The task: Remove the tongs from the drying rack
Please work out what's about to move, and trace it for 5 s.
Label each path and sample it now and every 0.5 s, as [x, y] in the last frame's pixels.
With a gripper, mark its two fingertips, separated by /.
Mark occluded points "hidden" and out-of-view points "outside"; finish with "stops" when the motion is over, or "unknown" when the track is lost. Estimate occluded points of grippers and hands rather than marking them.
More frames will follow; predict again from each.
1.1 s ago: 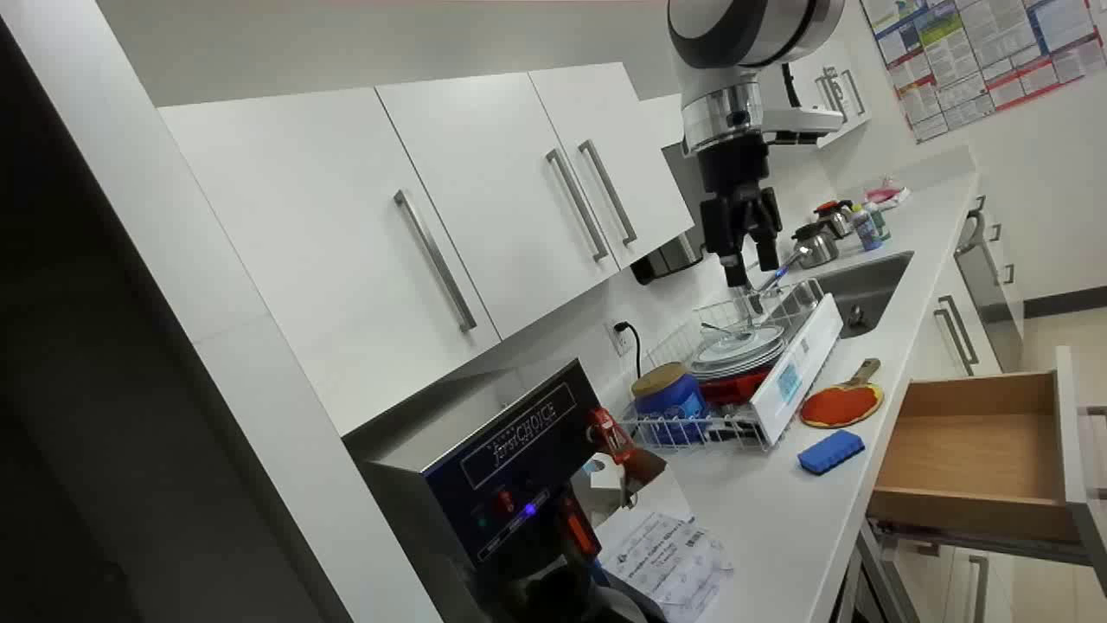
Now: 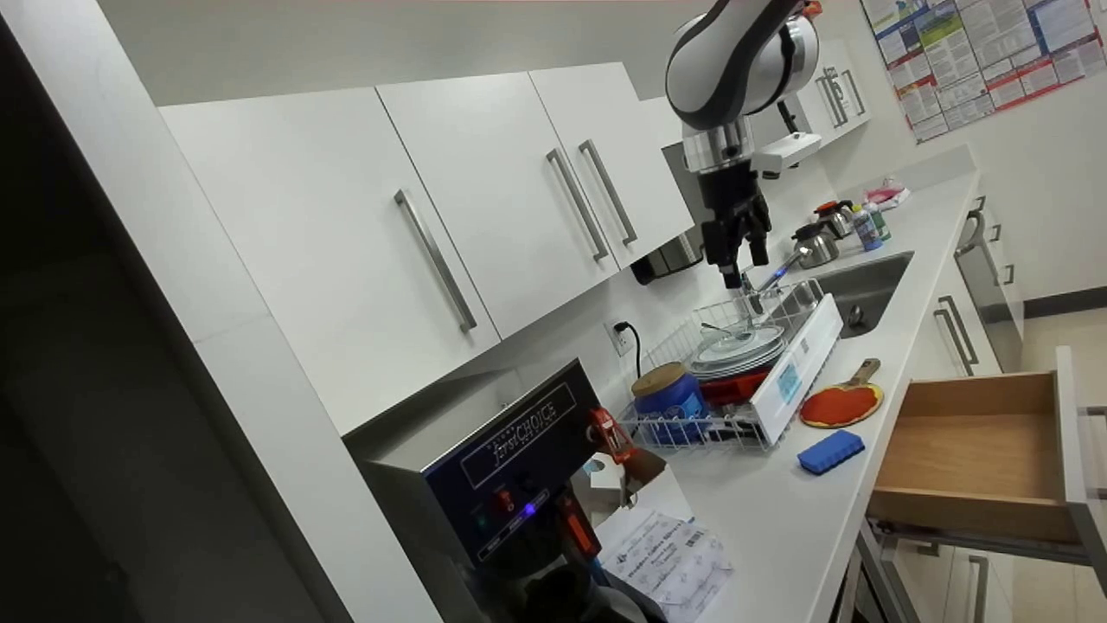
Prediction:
gripper: [758, 265]/[734, 286] [749, 274]/[732, 297] [749, 275]/[730, 298] [749, 296]/[729, 318] [743, 329]/[726, 352] [745, 351]/[728, 373] [752, 364]/[735, 386] [754, 370]/[737, 393] [754, 389]/[738, 412] [758, 398]/[742, 421] [760, 408]/[745, 430]

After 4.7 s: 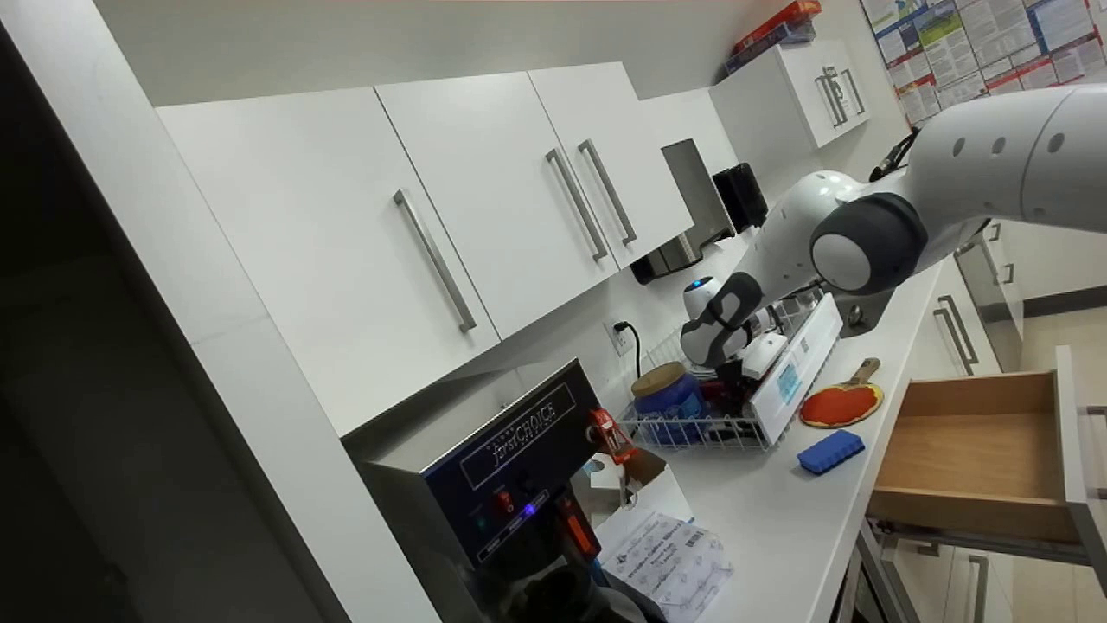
black tongs: [725, 431] [725, 431] [726, 428] [721, 405] [711, 377] [701, 364] [709, 388] [742, 418] [769, 435] [766, 452] [767, 471]
gripper: [760, 403]/[744, 427] [757, 412]/[746, 427] [753, 421]/[751, 422] [738, 394]/[737, 395] [719, 361]/[718, 362] [710, 361]/[709, 362] [712, 390]/[711, 391] [761, 424]/[760, 425] [781, 431]/[780, 433] [782, 452]/[781, 453] [776, 463]/[775, 465]

